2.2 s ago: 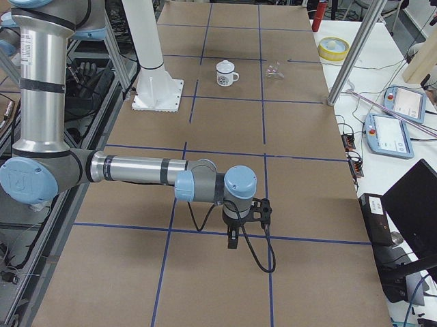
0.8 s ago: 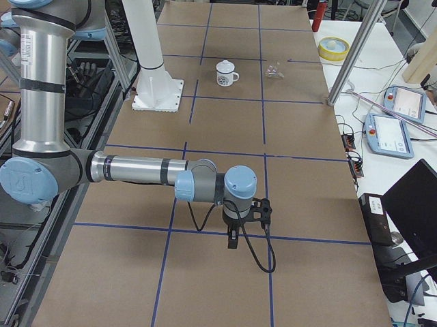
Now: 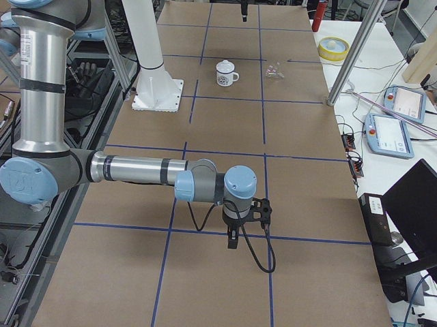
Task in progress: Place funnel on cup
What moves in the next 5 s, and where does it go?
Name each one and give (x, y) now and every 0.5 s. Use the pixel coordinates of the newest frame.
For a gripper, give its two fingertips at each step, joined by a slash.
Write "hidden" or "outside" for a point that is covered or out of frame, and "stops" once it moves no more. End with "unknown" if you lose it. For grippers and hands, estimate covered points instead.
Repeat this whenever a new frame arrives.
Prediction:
white cup lid: (225, 66) (225, 66) (225, 66) (225, 66) (225, 66) (225, 66) (226, 65) (228, 60) (231, 55) (234, 56) (237, 60)
robot's left gripper: (245, 19)/(244, 24) (237, 33)/(236, 40) (229, 45)/(227, 53) (227, 54)/(226, 62) (226, 59)/(225, 67) (224, 61)/(223, 69) (223, 63)/(223, 68) (223, 63)/(223, 66) (227, 54)/(226, 57) (231, 50)/(230, 53) (234, 56)/(234, 59)

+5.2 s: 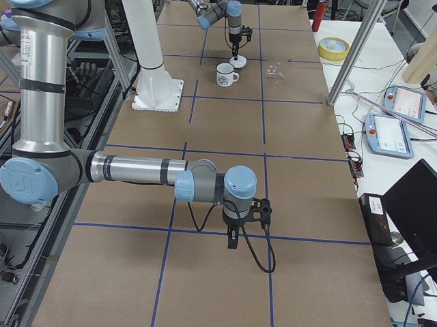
clear funnel: (274, 71) (274, 71) (274, 71) (274, 71) (274, 71) (274, 71) (274, 70) (275, 65) (270, 55) (257, 44) (239, 45)
robot's left gripper: (235, 58)/(235, 62) (237, 62)/(236, 65) (248, 50)/(247, 58) (259, 44)/(265, 50) (265, 62)/(275, 62) (266, 70)/(277, 69) (271, 71)/(279, 70) (276, 69)/(278, 69) (274, 55)/(276, 55) (262, 42)/(263, 42) (241, 47)/(242, 48)

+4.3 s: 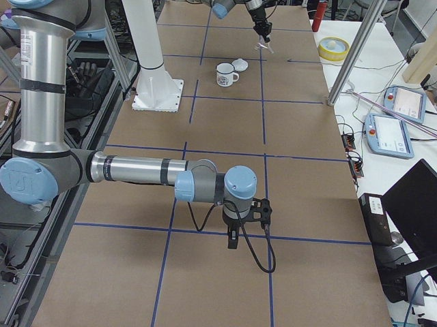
clear funnel: (263, 44) (245, 45) (234, 48) (229, 54) (224, 59) (224, 62) stops
robot's left gripper: (266, 45)/(268, 45) (248, 43)/(249, 44) (230, 55)/(231, 57) (225, 60)/(225, 61) (225, 64)/(225, 66) (226, 66)/(226, 67) (225, 64)/(225, 72) (226, 62)/(226, 73) (243, 58)/(243, 66) (263, 28)/(263, 35) (263, 4)/(261, 11)

